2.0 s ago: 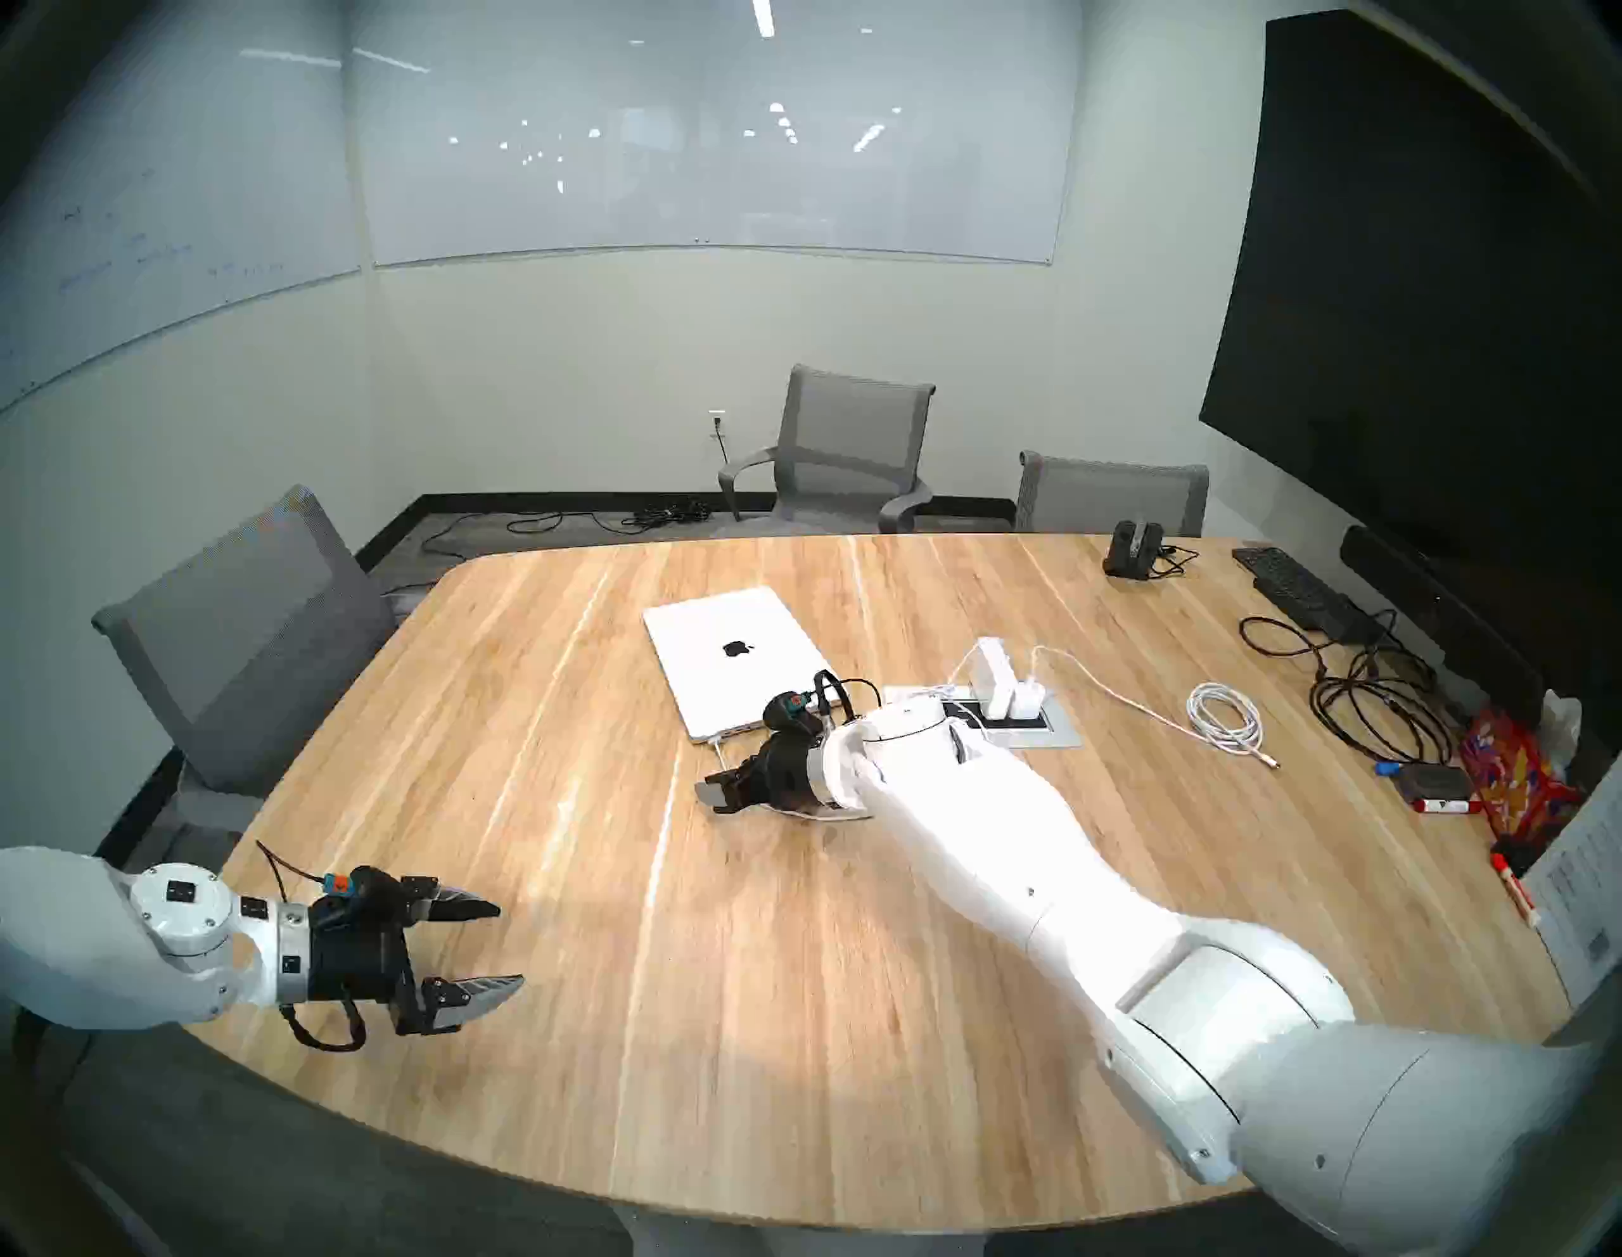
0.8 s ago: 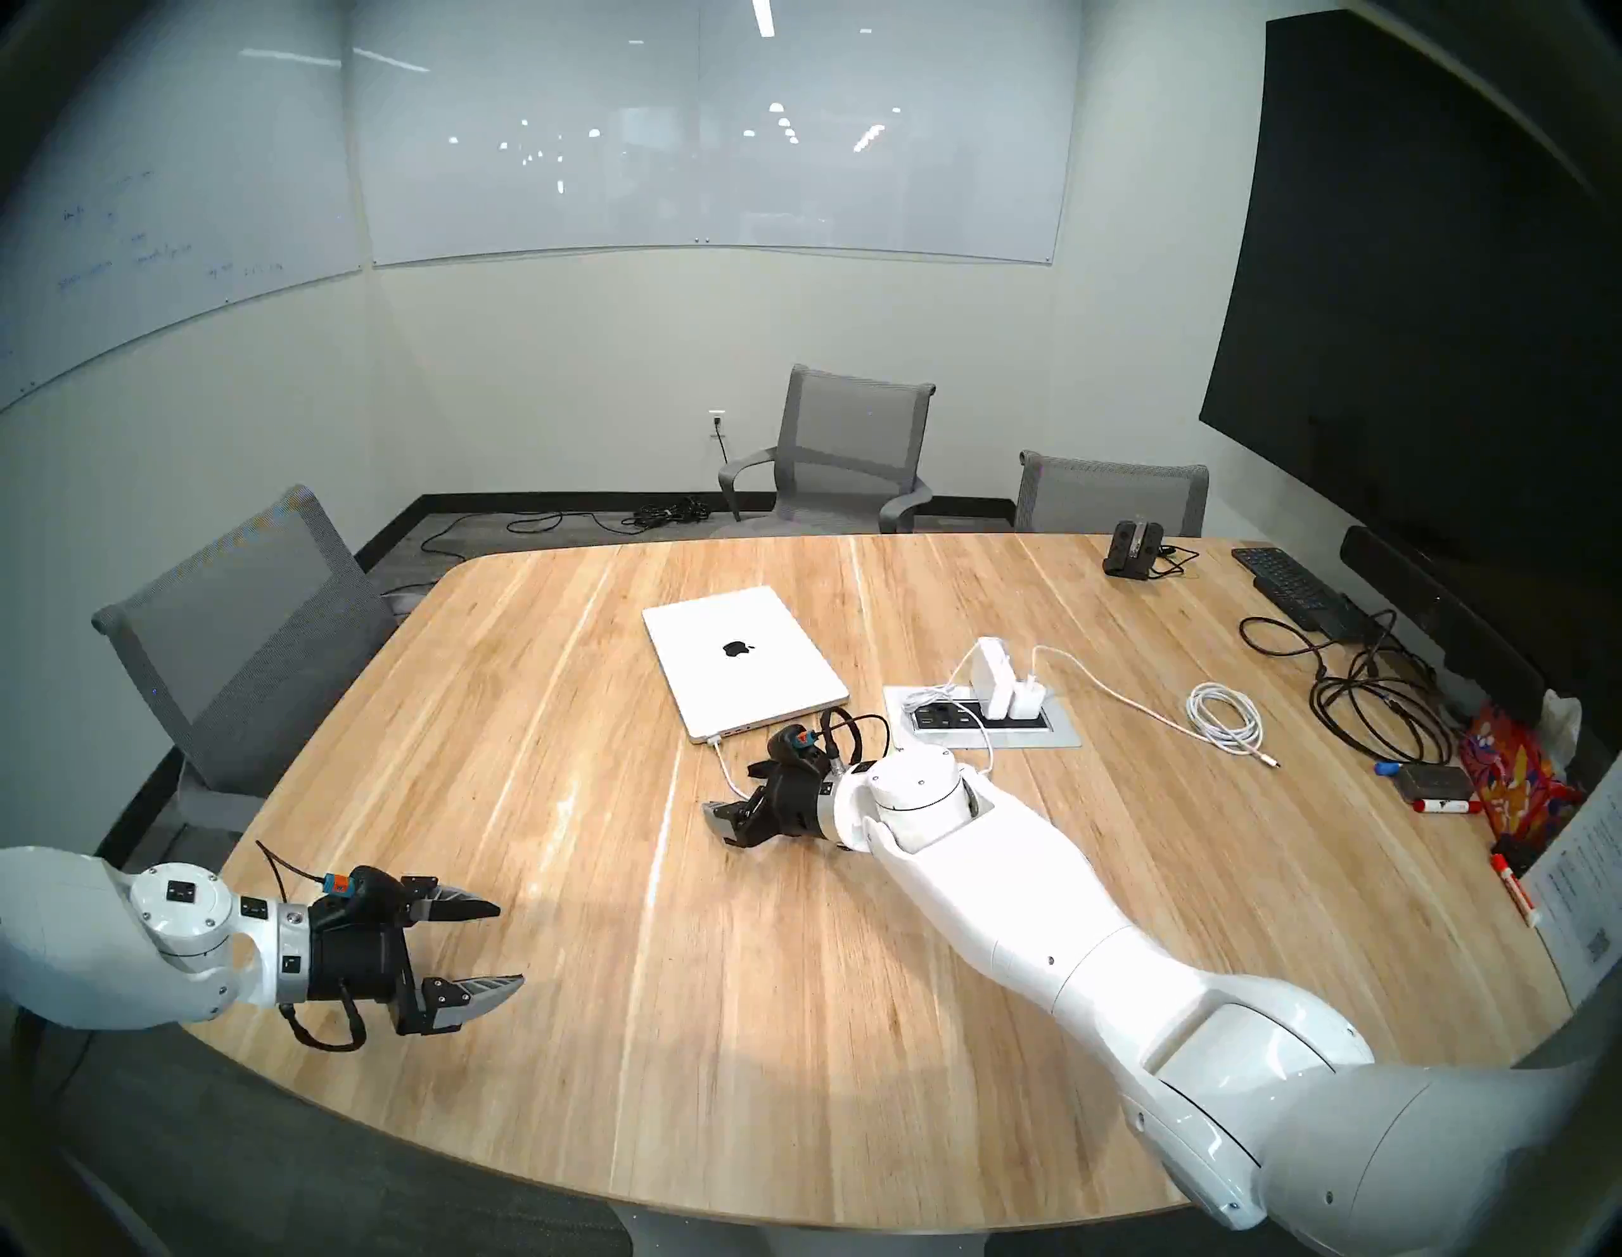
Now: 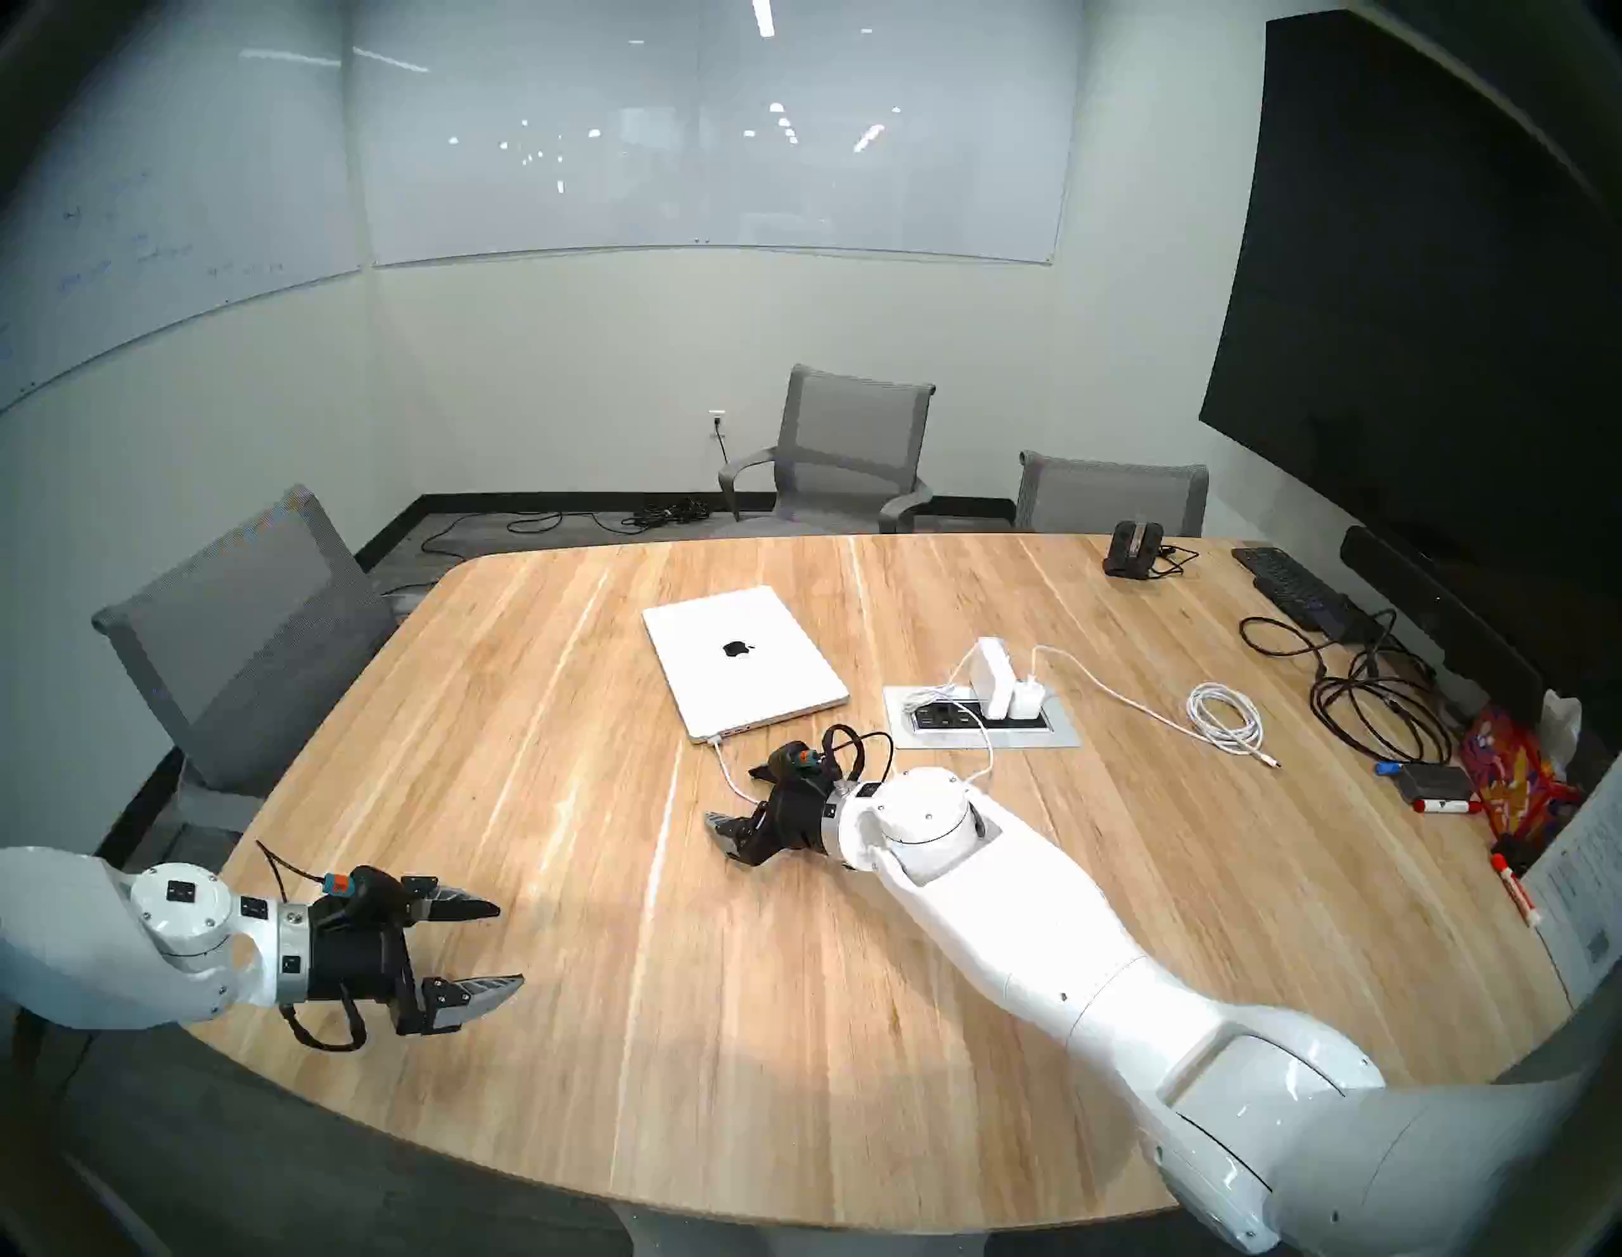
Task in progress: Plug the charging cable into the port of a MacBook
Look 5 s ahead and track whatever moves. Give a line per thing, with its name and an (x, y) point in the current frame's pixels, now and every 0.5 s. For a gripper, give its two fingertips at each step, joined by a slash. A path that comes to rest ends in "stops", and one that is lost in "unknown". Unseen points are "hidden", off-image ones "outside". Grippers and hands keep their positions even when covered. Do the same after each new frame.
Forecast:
robot's left gripper: (501, 911)/(526, 975) (501, 911)/(526, 975) (501, 911)/(526, 975) (501, 911)/(525, 975) (501, 911)/(525, 975) (501, 911)/(525, 975) (501, 911)/(525, 975) (509, 894)/(532, 959) (546, 843)/(565, 908) (576, 842)/(601, 899) (619, 821)/(646, 874)
robot's right gripper: (747, 774)/(705, 815) (748, 764)/(704, 805) (760, 751)/(714, 790) (777, 747)/(731, 788) (816, 741)/(771, 783) (838, 765)/(794, 808) stops

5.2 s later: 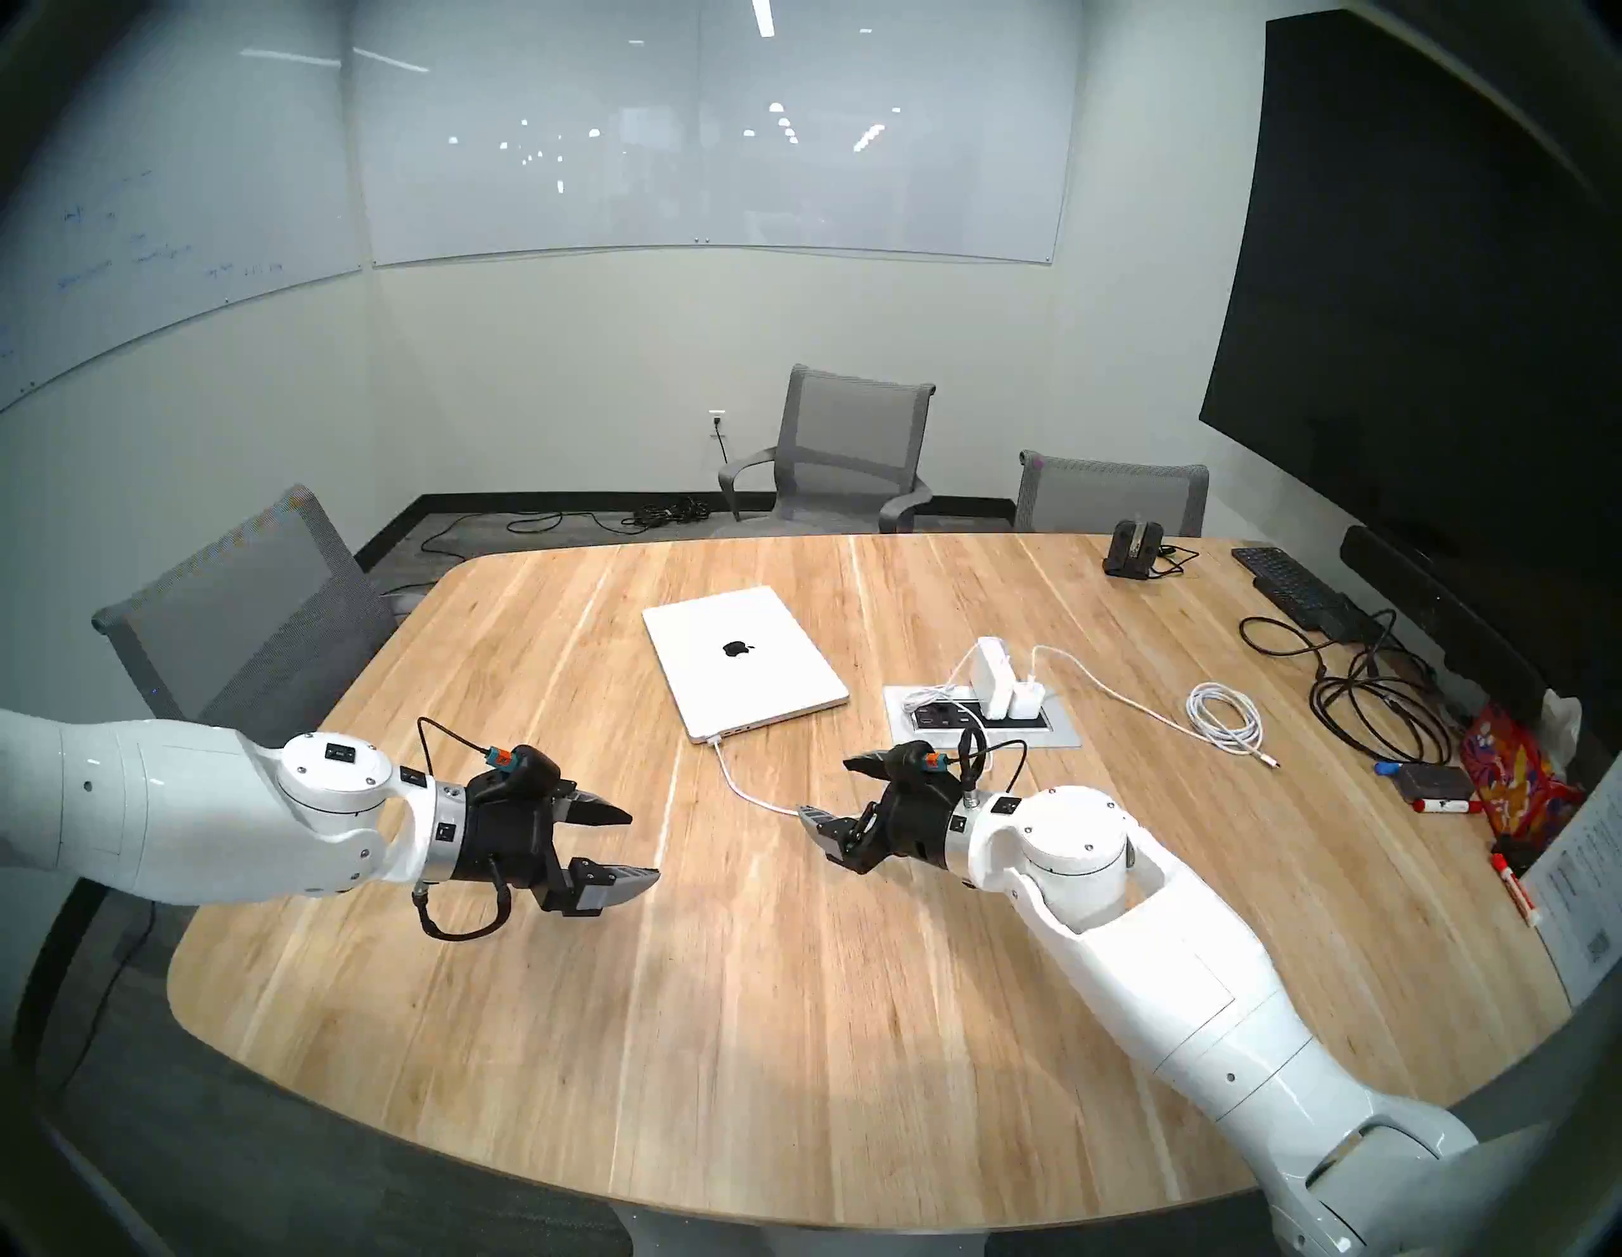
robot's left gripper: (633, 818)/(661, 870) (677, 798)/(709, 845) (696, 787)/(730, 830) (722, 772)/(755, 816) (727, 752)/(762, 792) (731, 741)/(764, 777) (735, 745)/(768, 780) (739, 746)/(771, 780) (745, 745)/(777, 778) (745, 747)/(777, 780) (733, 737)/(765, 767)

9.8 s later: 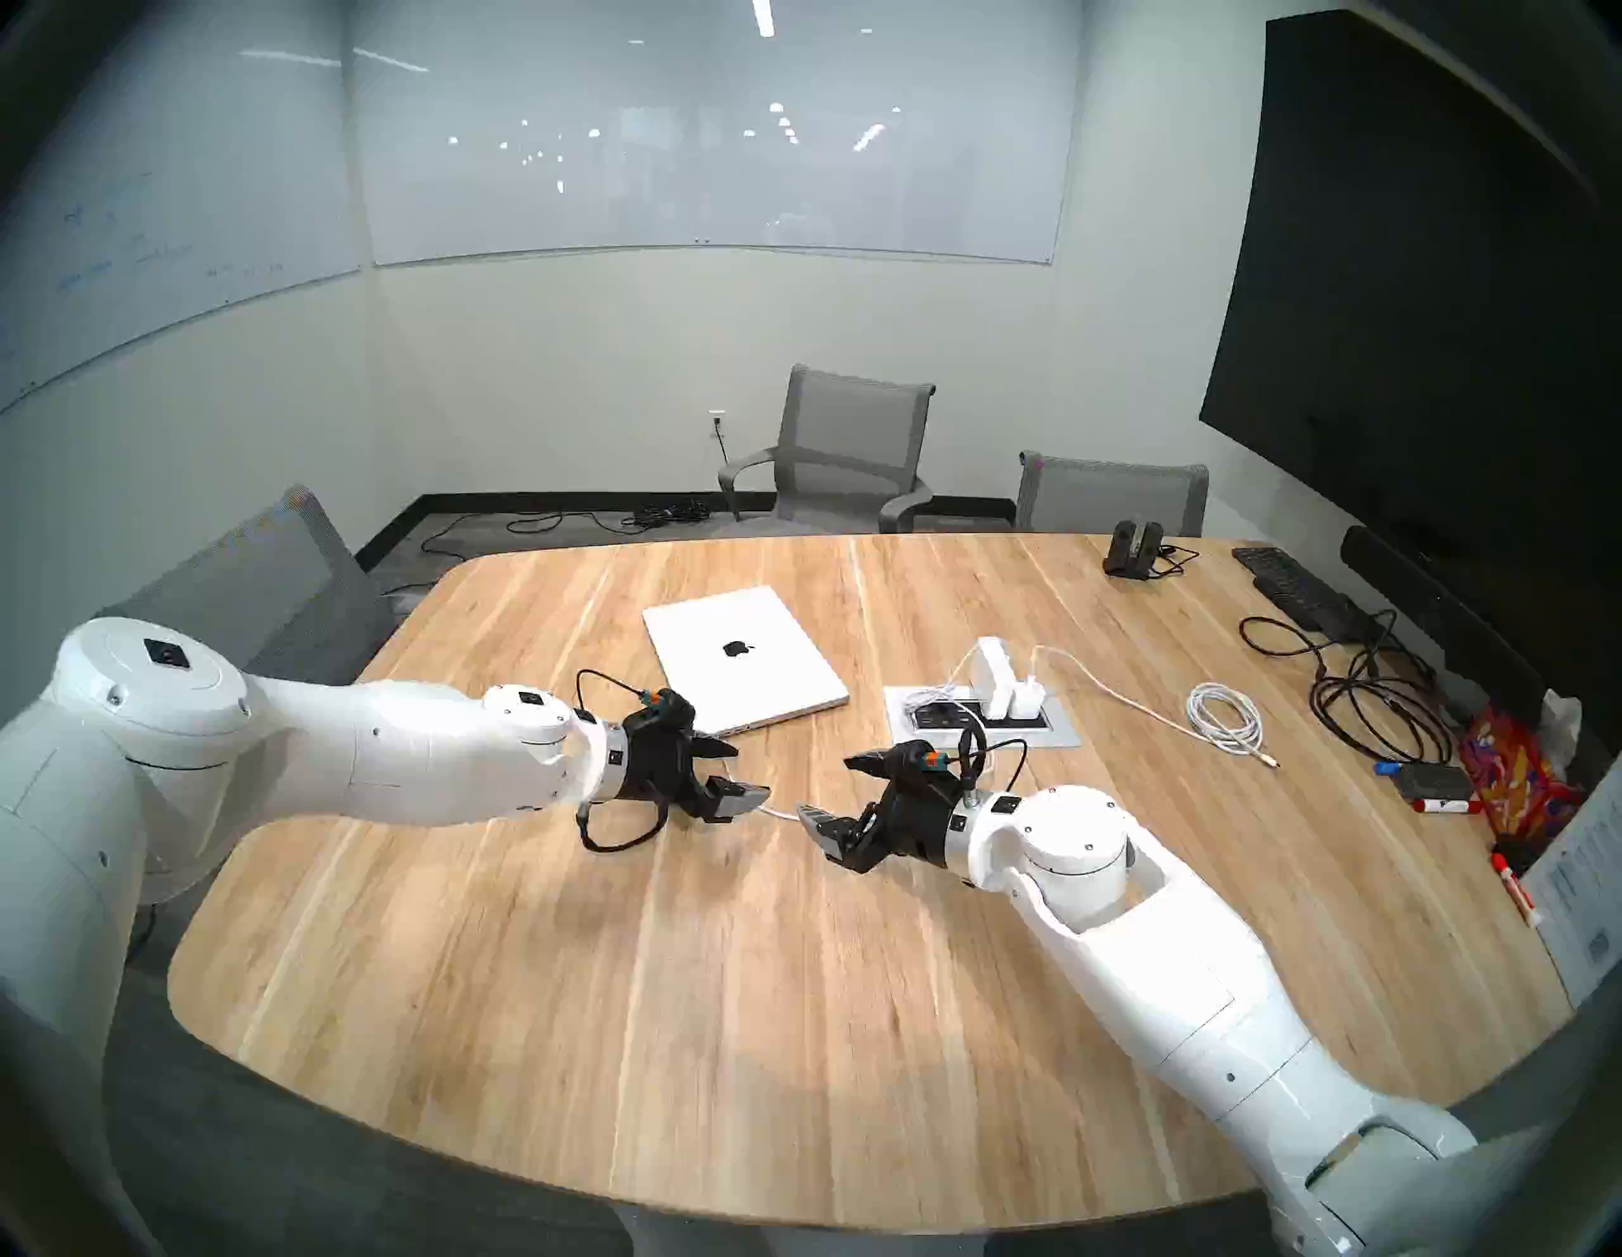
robot's left gripper: (738, 750)/(770, 787) (729, 741)/(762, 777) (720, 743)/(753, 776) (707, 758)/(741, 788) (698, 765)/(728, 799) (644, 784)/(674, 819) (625, 773)/(657, 808) stops
robot's right gripper: (843, 763)/(797, 807) (843, 763)/(797, 807) (843, 763)/(797, 807) (843, 763)/(797, 807) (843, 763)/(797, 807) (843, 763)/(797, 807) (843, 763)/(797, 807) (838, 766)/(792, 810) (811, 779)/(766, 824) (783, 772)/(737, 814) (767, 773)/(720, 812)

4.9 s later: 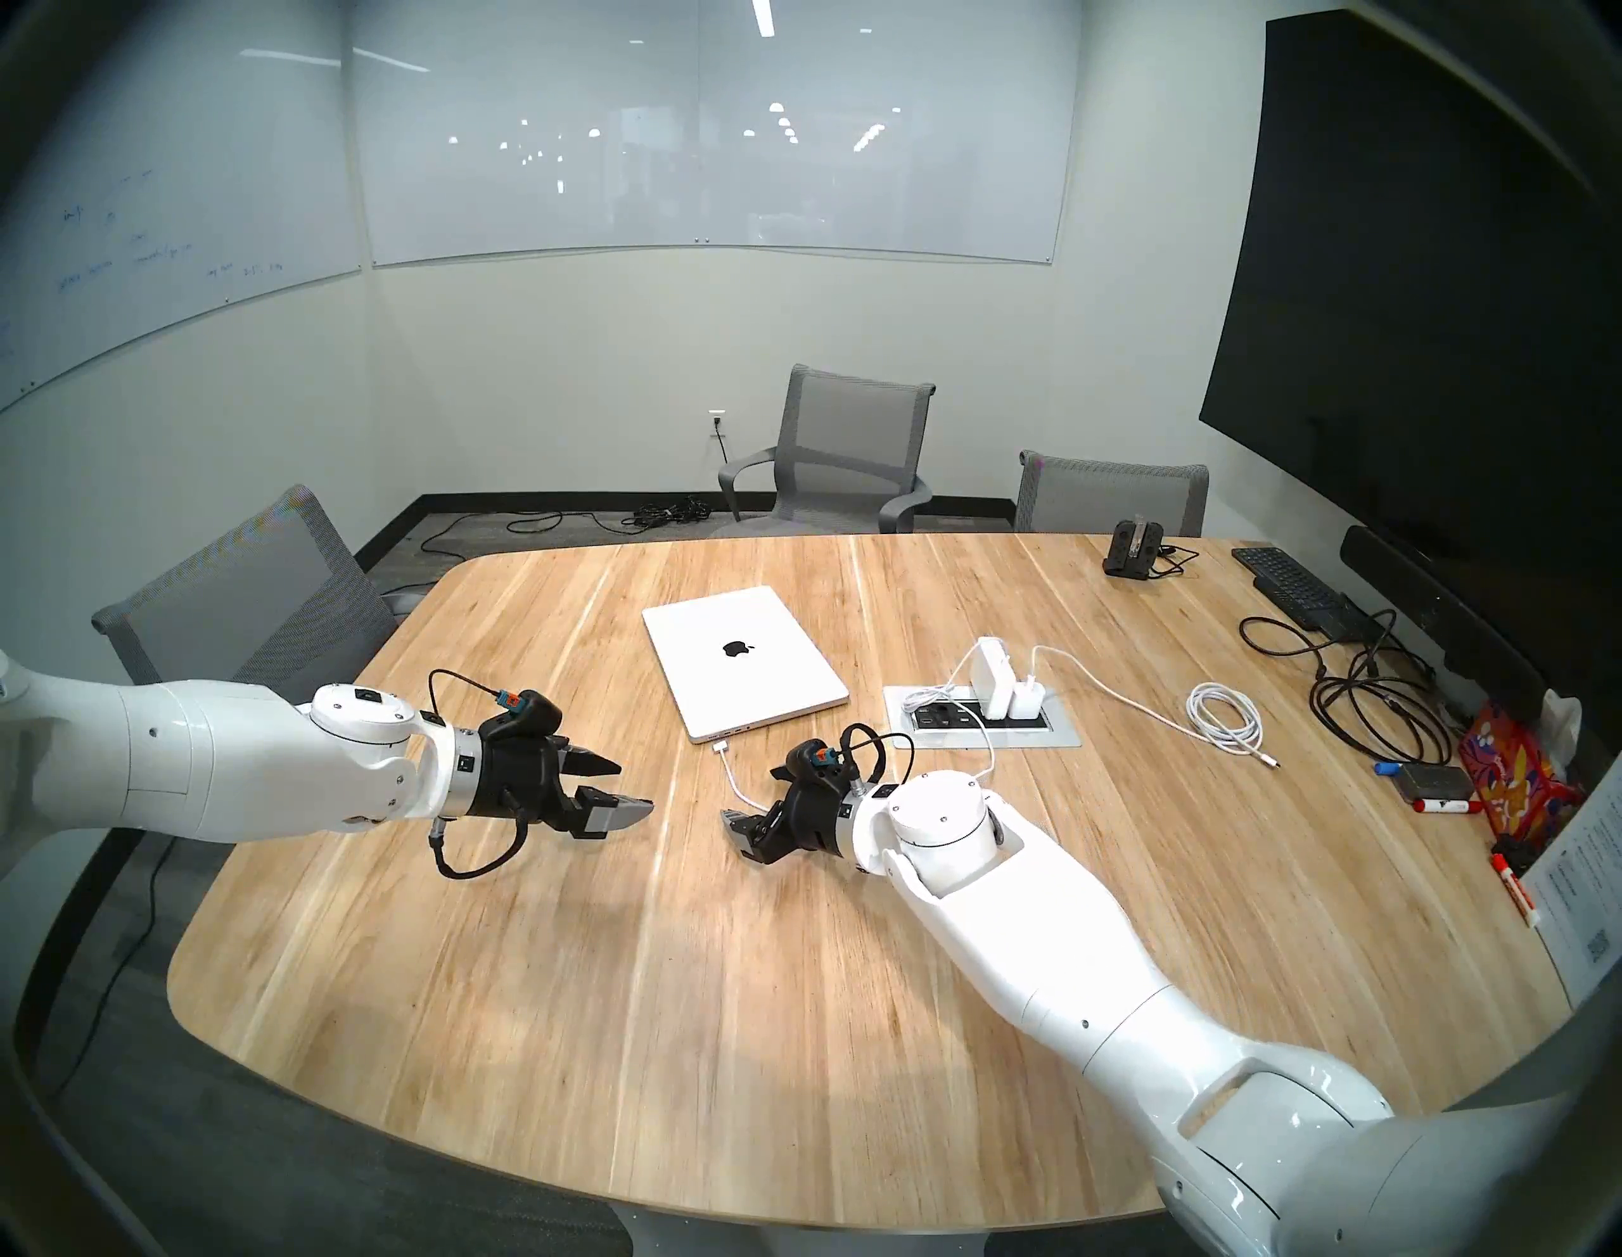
robot's right gripper: (769, 773)/(722, 813) (761, 760)/(710, 793) (741, 763)/(688, 798) (748, 763)/(693, 795) (738, 770)/(702, 790) (726, 778)/(704, 791) (724, 785)/(716, 790) (729, 787)/(716, 795) (753, 776)/(701, 806) (746, 764)/(693, 796) (736, 762)/(697, 785)

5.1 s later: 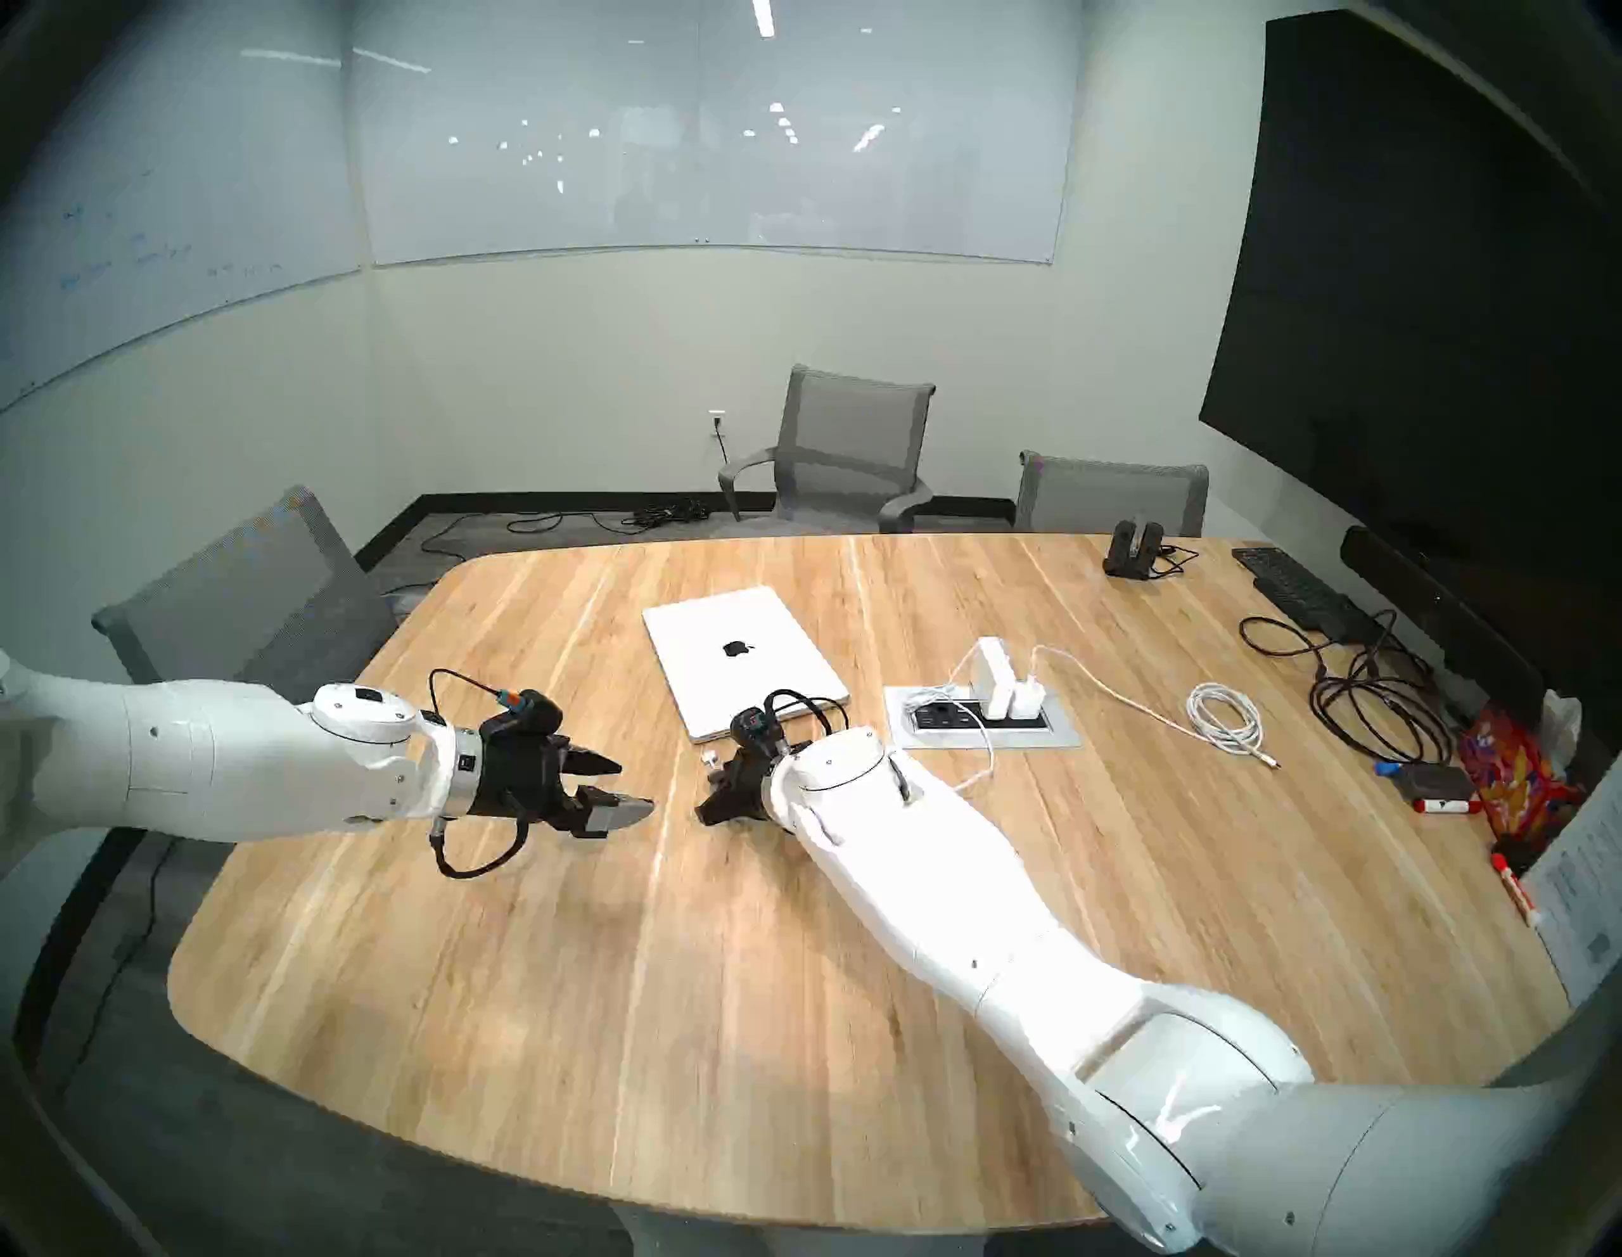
robot's right gripper: (728, 767)/(706, 780) (717, 776)/(710, 780) (719, 779)/(717, 780) (720, 778)/(718, 778) (718, 769)/(715, 769) (717, 759)/(715, 759) (724, 747)/(722, 746) (721, 747)/(719, 747) (720, 757)/(718, 756) stops

